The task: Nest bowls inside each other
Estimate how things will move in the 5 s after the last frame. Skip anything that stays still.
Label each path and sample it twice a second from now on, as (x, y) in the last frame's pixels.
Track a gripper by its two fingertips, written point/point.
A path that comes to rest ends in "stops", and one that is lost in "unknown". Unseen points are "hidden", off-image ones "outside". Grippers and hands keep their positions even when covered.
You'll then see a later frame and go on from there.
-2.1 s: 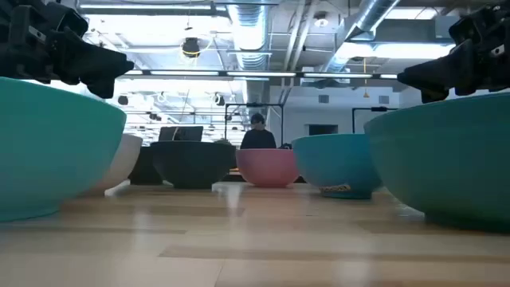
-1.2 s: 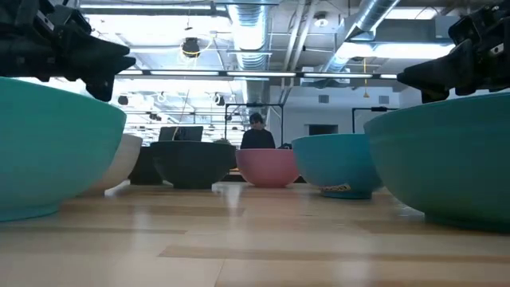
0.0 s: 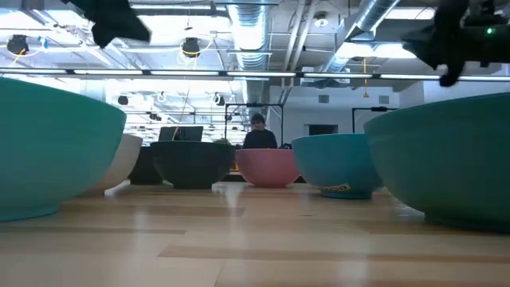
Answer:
robot's left gripper: (148, 51)/(150, 46) (151, 106)/(150, 104) (145, 112)/(144, 111) (152, 118)/(150, 115) (210, 35)/(210, 30) (191, 33)/(191, 26) (190, 49)/(190, 43) (187, 58)/(188, 52) (187, 60)/(188, 54) (187, 60)/(188, 54) (185, 64)/(187, 58)
robot's right gripper: (401, 39)/(403, 48) (413, 60)/(416, 70) (408, 53)/(410, 66) (406, 51)/(411, 72) (401, 47)/(404, 67) (371, 45)/(380, 59) (382, 129)/(398, 133) (376, 144)/(393, 148) (378, 164)/(395, 166) (385, 164)/(386, 164) (374, 112)/(375, 112)

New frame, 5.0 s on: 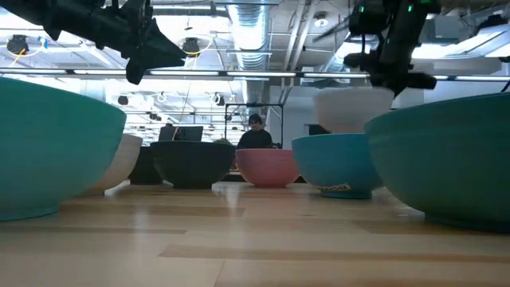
blue bowl: (345, 166) (345, 166) (344, 165) (343, 165) (344, 165) (342, 165) (337, 165) (334, 165) stops
white bowl: (354, 114) (340, 99) (339, 113) (348, 133) (352, 144) (350, 144) (345, 144) (342, 143) stops
robot's right gripper: (374, 112)/(375, 112) (367, 105)/(368, 106) (370, 124)/(372, 125) (370, 122)/(381, 125) (373, 109)/(383, 112) (372, 108)/(378, 111) (373, 109)/(379, 112) (360, 100)/(361, 100) (368, 94)/(369, 94) (372, 94)/(372, 94) (378, 102)/(378, 102)

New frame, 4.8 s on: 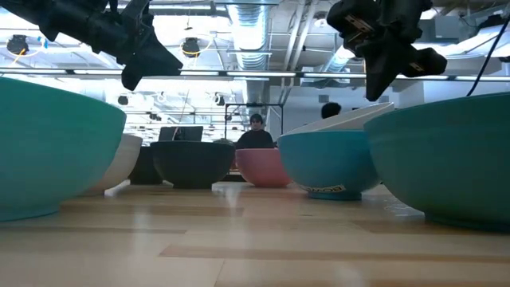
blue bowl: (334, 165) (331, 165) (328, 165) (324, 165) (311, 164) stops
white bowl: (342, 143) (339, 144) (335, 144) (330, 145) (310, 147) stops
pink bowl: (270, 168) (270, 168) (270, 168) (270, 168) (270, 168) (270, 167) (270, 163) (264, 165) (260, 167) stops
robot's left gripper: (182, 73)/(183, 68) (182, 73)/(183, 68) (181, 74)/(183, 69) (181, 75)/(182, 70) (180, 76)/(181, 71) (186, 62)/(186, 57) (184, 64)/(186, 59) (182, 71)/(183, 65) stops
robot's right gripper: (370, 98)/(370, 98) (377, 108)/(378, 109) (368, 91)/(382, 100) (358, 101)/(373, 110) (363, 109)/(373, 114) (315, 120)/(331, 127) (286, 143)/(304, 153) (283, 139)/(301, 149) (289, 137)/(306, 145) (279, 149)/(296, 157) (282, 164)/(295, 169)

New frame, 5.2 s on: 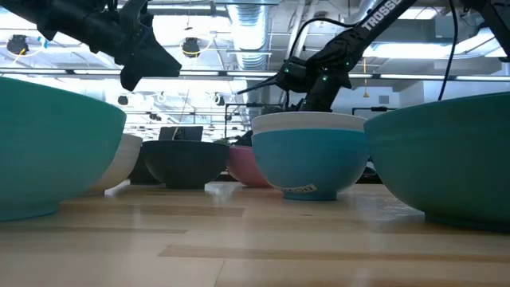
blue bowl: (311, 164) (311, 164) (311, 164) (311, 164) (305, 164) (297, 164) stops
white bowl: (310, 147) (310, 147) (310, 147) (310, 147) (305, 147) (297, 147) stops
pink bowl: (260, 167) (266, 131) (301, 84) (313, 96) (306, 125) (297, 129) stops
black bowl: (186, 165) (184, 165) (184, 165) (184, 165) (184, 165) (184, 165) (184, 165) (186, 165) (187, 165) (189, 165) (205, 132)
robot's left gripper: (180, 74)/(182, 69) (180, 74)/(182, 69) (180, 75)/(182, 70) (180, 75)/(182, 70) (180, 75)/(182, 70) (180, 76)/(181, 71) (171, 77)/(170, 70) (187, 125)/(184, 119) (191, 152)/(189, 149) (195, 152)/(195, 151) (191, 134)/(191, 134)
robot's right gripper: (283, 163)/(287, 165) (285, 142)/(286, 142) (321, 92)/(323, 93) (330, 105)/(333, 106) (329, 122)/(333, 124) (307, 101)/(323, 113) (332, 85)/(348, 93) (342, 86)/(355, 91) (353, 69)/(367, 75) (360, 62)/(374, 70) (364, 43)/(372, 60)

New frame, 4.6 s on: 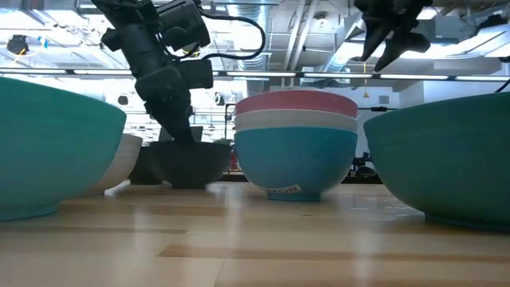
black bowl: (190, 165) (209, 124) (228, 84) (247, 53) (267, 65) (286, 76) (292, 86) (294, 96) stops
robot's left gripper: (195, 151)/(195, 151) (195, 120)/(195, 119) (225, 55)/(225, 55) (243, 12)/(243, 12) (276, 22)/(276, 22) (300, 50)/(300, 50) (302, 57)/(302, 56) (315, 44)/(320, 33) outside (390, 26)/(385, 14) (432, 101)/(422, 100)
robot's right gripper: (362, 61)/(375, 71) (368, 22)/(372, 45) outside/(391, 17) (417, 12)/(413, 33) (443, 27)/(439, 44) (468, 19)/(463, 37) (466, 22)/(462, 40) (477, 31)/(474, 49) outside outside outside

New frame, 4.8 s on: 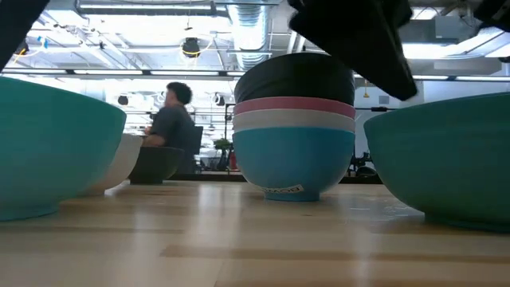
blue bowl: (293, 164) (293, 164) (293, 164) (279, 164) (276, 164) (274, 164) (270, 164) stops
white bowl: (293, 147) (293, 147) (293, 147) (279, 148) (276, 148) (274, 148) (270, 148) stops
pink bowl: (294, 135) (294, 135) (294, 135) (279, 137) (277, 138) (275, 138) (271, 138) stops
black bowl: (294, 98) (294, 98) (294, 98) (279, 102) (277, 104) (275, 105) (271, 111) stops
green bowl: (478, 162) (468, 155) (458, 148) (407, 90) (319, 24) (277, 85) (269, 89) (270, 72) (267, 80) (268, 90) (269, 96)
robot's left gripper: (414, 94)/(405, 92) (434, 117)/(423, 118) (414, 170)/(409, 173) (400, 74)/(400, 74) (299, 28)/(299, 28) (276, 89)/(276, 89) (275, 85)/(275, 85) (278, 66)/(278, 66) (279, 77)/(280, 76) (282, 70)/(284, 67) (303, 19)/(308, 8)

